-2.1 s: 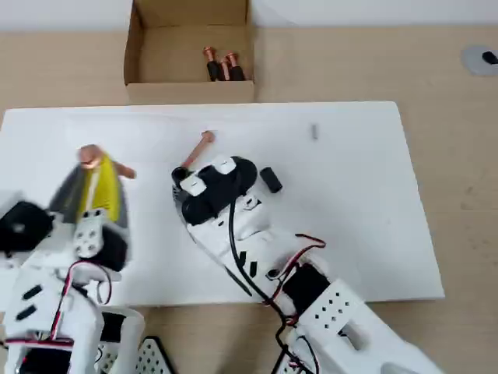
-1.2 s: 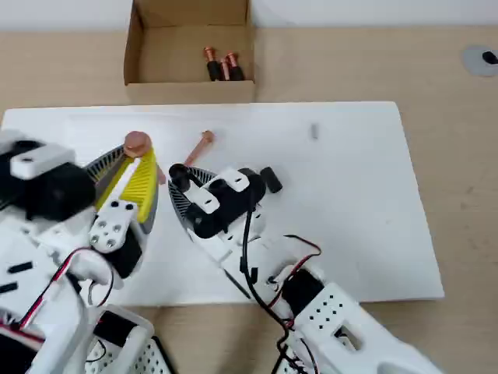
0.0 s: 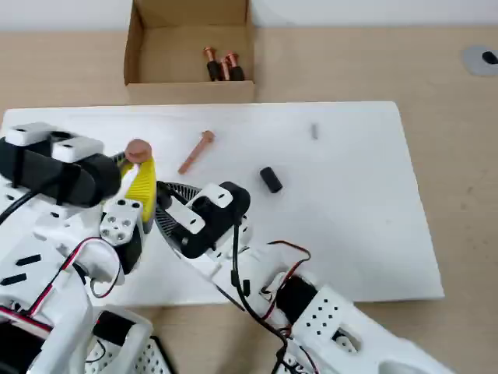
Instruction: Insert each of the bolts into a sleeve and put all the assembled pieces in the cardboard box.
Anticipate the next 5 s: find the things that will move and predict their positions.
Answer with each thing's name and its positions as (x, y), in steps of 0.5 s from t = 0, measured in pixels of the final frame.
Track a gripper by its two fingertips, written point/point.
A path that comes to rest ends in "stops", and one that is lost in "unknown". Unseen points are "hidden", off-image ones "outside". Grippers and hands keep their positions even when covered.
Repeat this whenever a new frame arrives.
copper bolt: (148, 168) (147, 160) (152, 153) (148, 160) (147, 165) (151, 162) (153, 166) (153, 171) (157, 177) (164, 186) (168, 191)
left gripper: (130, 153)/(151, 157) (130, 144)/(149, 146) (135, 136)/(155, 139) (131, 144)/(150, 148) (128, 149)/(148, 152) (133, 146)/(153, 149) (136, 150)/(156, 153) (134, 156)/(163, 157) (135, 161)/(171, 163) (138, 167)/(173, 172) (118, 171)/(154, 174)
right gripper: (155, 199)/(169, 183) (156, 197)/(168, 180) (156, 197)/(169, 180) (156, 198)/(168, 181) (156, 198)/(168, 181) (156, 198)/(169, 181) (157, 198)/(169, 180) (160, 197)/(173, 178) (162, 196)/(176, 177) (164, 196)/(177, 177) (166, 173)/(180, 156)

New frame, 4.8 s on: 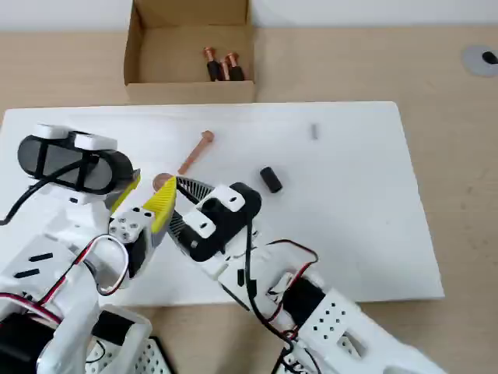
copper bolt: (168, 191) hidden hidden hidden hidden hidden hidden hidden hidden (221, 77) (221, 77)
left gripper: (139, 171)/(175, 177) (86, 171)/(123, 169) (32, 172)/(72, 162) (37, 176)/(75, 165) (45, 184)/(83, 175) (60, 199)/(98, 192) (66, 207)/(105, 203) (68, 211)/(106, 208) (100, 204)/(137, 204) (134, 179)/(168, 182) (154, 160)/(186, 163)
right gripper: (164, 196)/(178, 177) (168, 138)/(183, 125) (173, 81)/(188, 73) (194, 58)/(209, 53) (208, 48)/(223, 45) (211, 56)/(226, 53) (212, 58)/(229, 55) (212, 55)/(240, 50) (215, 46)/(249, 39) (246, 36)/(281, 30) (301, 21)/(345, 18)

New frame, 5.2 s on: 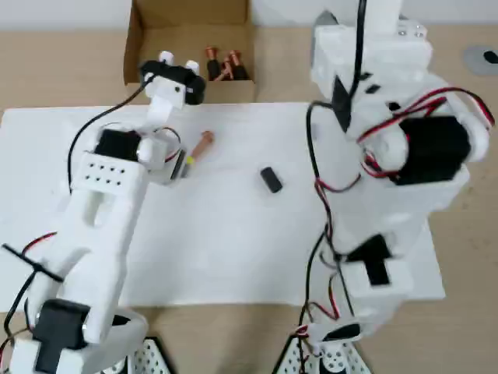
copper bolt: (196, 152) (196, 152) (196, 152) (196, 152) (197, 152) hidden hidden (146, 133) (125, 143) (104, 153) (91, 159)
left gripper: (162, 156)/(192, 160) (174, 145)/(202, 150) (186, 135)/(212, 140) (194, 132)/(218, 137) (199, 131)/(220, 134) (196, 129)/(209, 131) (170, 111)/(186, 111) (144, 101)/(162, 98) (117, 120)/(135, 116) (89, 138)/(107, 135) (73, 150)/(91, 146)
right gripper: (325, 12)/(375, 12) (332, 81)/(383, 80) (338, 149)/(391, 147) (341, 185)/(395, 184) (340, 186)/(394, 184) (336, 184)/(390, 182) (322, 164)/(369, 160) (306, 150)/(347, 144) (287, 161)/(326, 153) (269, 171)/(304, 162) (258, 180)/(291, 169)

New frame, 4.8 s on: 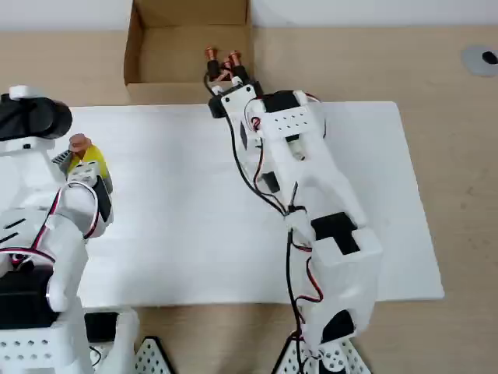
copper bolt: (91, 159) (92, 160) (97, 160) (102, 161) (102, 161) (100, 162) (98, 164) (99, 168) (93, 165) (87, 163) (96, 154)
black sleeve: (271, 179) (271, 179) (271, 179) (271, 179) (271, 179) (271, 179) (275, 173) (274, 166) hidden hidden hidden
left gripper: (73, 150)/(91, 146) (74, 150)/(92, 147) (79, 150)/(97, 147) (85, 150)/(103, 147) (86, 150)/(104, 149) (83, 151)/(102, 150) (80, 153)/(98, 151) (81, 157)/(99, 155) (74, 154)/(92, 151) (67, 151)/(86, 147) (75, 141)/(94, 136)
right gripper: (258, 178)/(291, 167) (259, 182)/(290, 171) (260, 182)/(286, 172) (261, 182)/(282, 172) (263, 182)/(278, 175) (263, 182)/(278, 175) (267, 176)/(282, 169) (265, 169)/(282, 162) (263, 172)/(280, 163) (261, 174)/(278, 164) (258, 181)/(276, 169)

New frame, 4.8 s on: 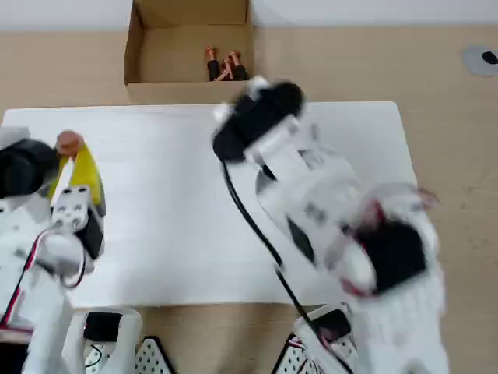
copper bolt: (84, 161) (115, 143) (138, 141) (151, 184) (167, 195) (178, 194) (174, 193) (175, 194) (179, 194) (181, 200) (185, 206)
black sleeve: hidden (266, 189) (238, 188) (209, 201) (192, 209) (190, 211) stops
left gripper: (63, 149)/(82, 144) (92, 128)/(112, 125) (114, 123)/(135, 121) (127, 168)/(150, 172) (145, 183)/(169, 189) (155, 183)/(180, 189) (152, 181)/(176, 187) (152, 181)/(177, 187) (159, 182)/(183, 188) (163, 189)/(185, 196) (168, 201)/(190, 209)
right gripper: (260, 176)/(277, 165) (256, 189)/(275, 176) (226, 194)/(247, 179) (198, 207)/(217, 191) (181, 216)/(199, 197) (181, 219)/(198, 199) stops

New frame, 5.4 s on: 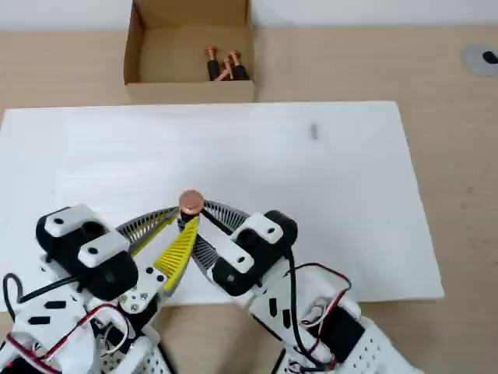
copper bolt: (221, 77) (221, 77) (221, 77) hidden hidden hidden hidden (209, 76) stops
copper bolt: (191, 206) (194, 213) (200, 138) hidden hidden hidden hidden hidden (219, 75) stops
copper bolt with black sleeve: (212, 64) (212, 64) (212, 64) (212, 64) (212, 64) (212, 64) (211, 64) (204, 63) stops
left gripper: (179, 209)/(198, 217) (157, 224)/(176, 235) (107, 200)/(127, 202) (92, 192)/(112, 190) (101, 193)/(120, 191) (107, 193)/(125, 192) (107, 194)/(125, 193) (107, 195)/(125, 194) (105, 201)/(116, 201) (105, 209)/(111, 209) (107, 216)/(113, 216)
right gripper: (181, 222)/(199, 203) (184, 222)/(202, 203) (190, 150)/(209, 135) (200, 102)/(217, 91) (211, 71)/(227, 64) (217, 57)/(232, 53) (215, 66)/(232, 60) (210, 54)/(238, 47) (226, 51)/(260, 43) (247, 89)/(276, 83) (263, 152)/(282, 148)

